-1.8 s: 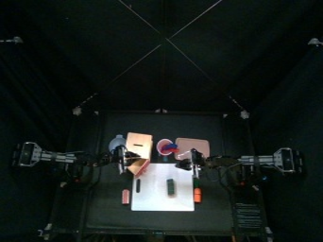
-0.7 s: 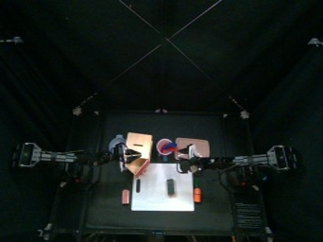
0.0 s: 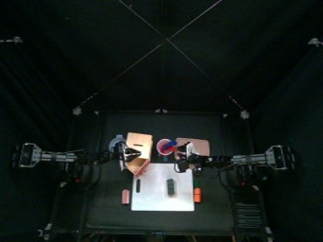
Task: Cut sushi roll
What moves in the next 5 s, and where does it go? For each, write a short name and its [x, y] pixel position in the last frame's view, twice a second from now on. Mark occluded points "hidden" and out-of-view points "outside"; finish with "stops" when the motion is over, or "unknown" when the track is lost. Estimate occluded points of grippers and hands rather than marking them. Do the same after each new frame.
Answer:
red plastic knife: [170, 150] [171, 149] [172, 147] [174, 147] [178, 154] [183, 160] [184, 161] [183, 161] [182, 161] [181, 161] [179, 163]
blue plastic knife: [169, 146] [166, 146] [163, 146] [161, 145] stops
robot's left gripper: [137, 154] [137, 154] [137, 154] [137, 154] [137, 154] [144, 161] [158, 162] [163, 164] [172, 166] stops
robot's right gripper: [179, 153] [178, 151] [178, 150] [182, 149] [192, 154] [189, 159] [188, 160] [186, 162] stops

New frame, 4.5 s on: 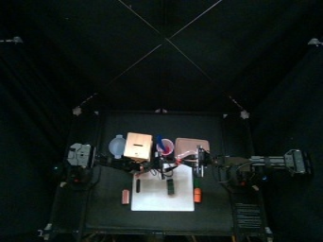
red plastic knife: [181, 161] [179, 163] [176, 166] [173, 172] [170, 177] [170, 177] [170, 176] [170, 177] [171, 177] [171, 178] [172, 181]
robot's left gripper: [173, 166] [173, 168] [162, 170] [157, 175] [156, 177] [156, 176] [157, 176] [157, 176] [158, 175] [160, 182] [161, 184]
robot's right gripper: [185, 162] [185, 162] [187, 169] [187, 171] [186, 169] [187, 177] [183, 176] [179, 174] [181, 175] [185, 177] [185, 180]

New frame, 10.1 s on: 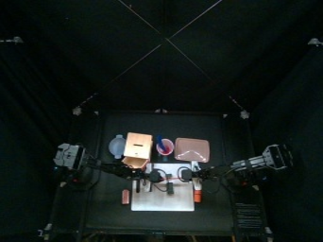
red plastic knife: [171, 179] [172, 185] [172, 186] [172, 186] [172, 186] [172, 186] [172, 186] [171, 186] [171, 186] stops
robot's left gripper: [160, 182] [161, 189] [161, 190] [161, 190] [161, 190] [160, 190] [160, 190] [160, 190] [160, 190] [159, 190] [159, 194]
robot's right gripper: [185, 178] [186, 183] [186, 184] [186, 184] [186, 183] [185, 183] [185, 183] [186, 183] [185, 184] [185, 185] [187, 188]

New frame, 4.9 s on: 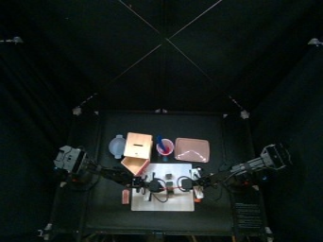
red plastic knife: [172, 188] [172, 189] [172, 190] [172, 190] [172, 190] [172, 193] [171, 190] [176, 188] [186, 186] [191, 183] [186, 183]
robot's right gripper: [187, 187] [187, 188] [187, 190] [187, 189] [187, 189] [187, 193] [187, 193] [190, 189] [201, 188] [201, 187] [196, 187]

